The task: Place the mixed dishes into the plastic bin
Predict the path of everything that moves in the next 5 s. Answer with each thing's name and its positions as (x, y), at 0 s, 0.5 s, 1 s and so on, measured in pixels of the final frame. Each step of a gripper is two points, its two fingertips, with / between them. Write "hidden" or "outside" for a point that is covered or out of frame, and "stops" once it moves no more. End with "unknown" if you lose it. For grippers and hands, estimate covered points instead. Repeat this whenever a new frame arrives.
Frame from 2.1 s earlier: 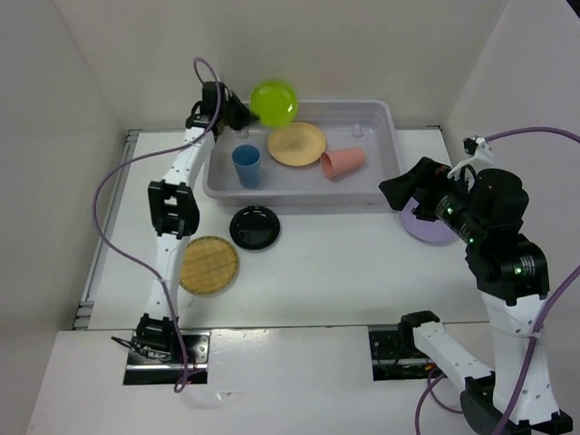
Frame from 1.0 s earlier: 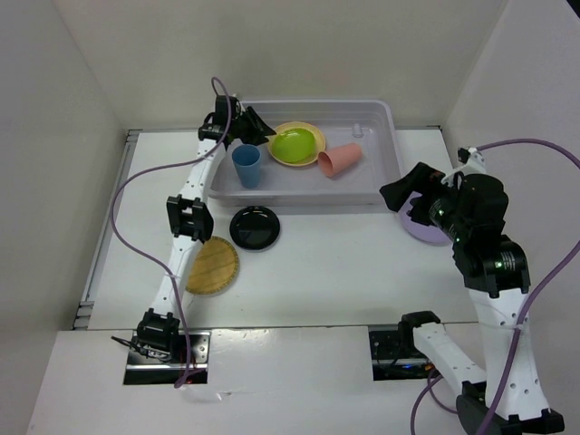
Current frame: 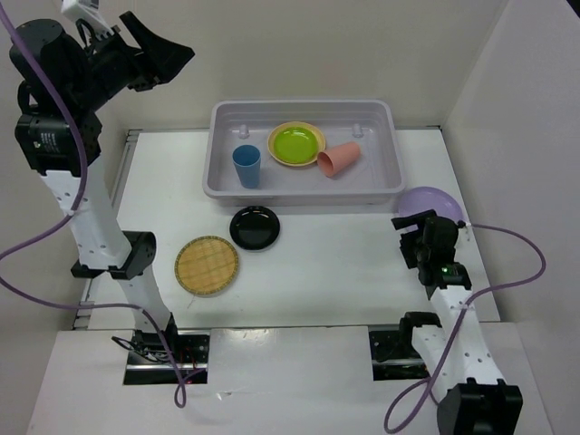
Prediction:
purple plate: (430, 215) (430, 215) (430, 215) (431, 214) (429, 212) (435, 206) (445, 193) (400, 169) (341, 149) (304, 140) (290, 147)
robot's left gripper: (168, 56)/(191, 50) (133, 75)/(161, 77) (148, 96)/(173, 96) (152, 88)/(175, 89) (154, 89)/(177, 90) (158, 89)/(180, 91) (162, 92)/(184, 95) (166, 95)/(187, 99) (165, 97)/(187, 101) stops
robot's right gripper: (395, 220)/(403, 246) (433, 227)/(431, 253) (426, 226)/(425, 251) (428, 231)/(427, 241) (427, 239)/(427, 239) (436, 237)/(436, 237) (449, 232)/(449, 232) (415, 204)/(415, 204) (349, 177)/(349, 177) (321, 166)/(321, 166) (310, 170)/(310, 170)

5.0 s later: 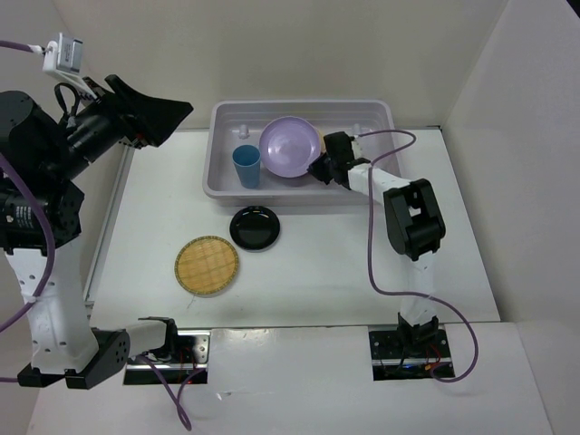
purple plate: (290, 147) (290, 159) stops
woven bamboo plate: (207, 265) (207, 265) (207, 265) (207, 265) (207, 265) (207, 265) (203, 263) (196, 264) (199, 265) (202, 249) (233, 200)
robot's left gripper: (165, 102)/(189, 104) (166, 114)/(191, 112) (171, 174)/(196, 167) (169, 221)/(192, 209) (169, 216)/(192, 204) (167, 214)/(190, 202) (164, 214)/(188, 202) (159, 212)/(184, 200) stops
robot's right gripper: (310, 170)/(310, 170) (311, 173)/(315, 178) (309, 146)/(327, 164) (296, 179)/(316, 191) (266, 244)/(279, 251) (230, 278)/(243, 283) (221, 277)/(226, 279) (222, 274)/(222, 274) (223, 272)/(223, 272) (226, 256)/(226, 256) (254, 206)/(254, 206)

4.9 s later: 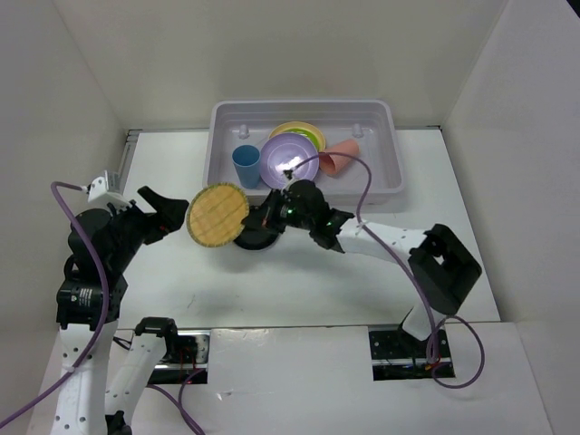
woven bamboo plate: (217, 215) (301, 137) (301, 159) (297, 164) (288, 172) stops
black plate: (255, 227) (255, 227) (255, 227) (255, 227) (255, 227) (256, 227) (265, 226) (264, 233) (260, 242) (262, 225) (275, 189)
robot's left gripper: (160, 212)/(185, 200) (170, 209)/(195, 200) (187, 221)/(210, 212) (213, 244)/(232, 232) (229, 240)/(246, 229) (236, 235)/(246, 228) (241, 230)/(241, 230) (241, 236)/(241, 236) (235, 243)/(235, 243) (235, 223)/(235, 223) (249, 186)/(249, 186)
robot's right gripper: (244, 221)/(244, 221) (322, 155)/(322, 155) (321, 174)/(321, 174) (319, 171)/(319, 171) (316, 162)/(324, 169) (314, 140)/(329, 153) (318, 126)/(333, 139) (318, 124)/(333, 137) (319, 126)/(335, 138) (319, 130)/(334, 143) (326, 141)/(341, 153)

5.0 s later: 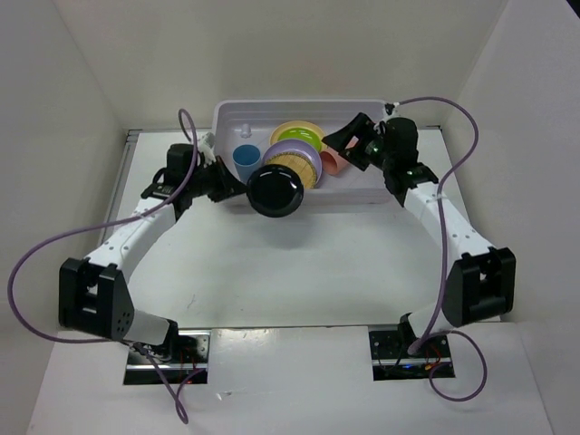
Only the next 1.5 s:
black plate: (275, 190) (292, 158) (296, 171) (296, 178)
robot's left gripper: (248, 189)/(248, 189) (268, 158)/(268, 158) (279, 156)/(281, 155) (267, 155)/(288, 145)
robot's right gripper: (325, 139)/(340, 151) (339, 142)/(354, 154) (342, 144)/(357, 156) (346, 147)/(363, 162)

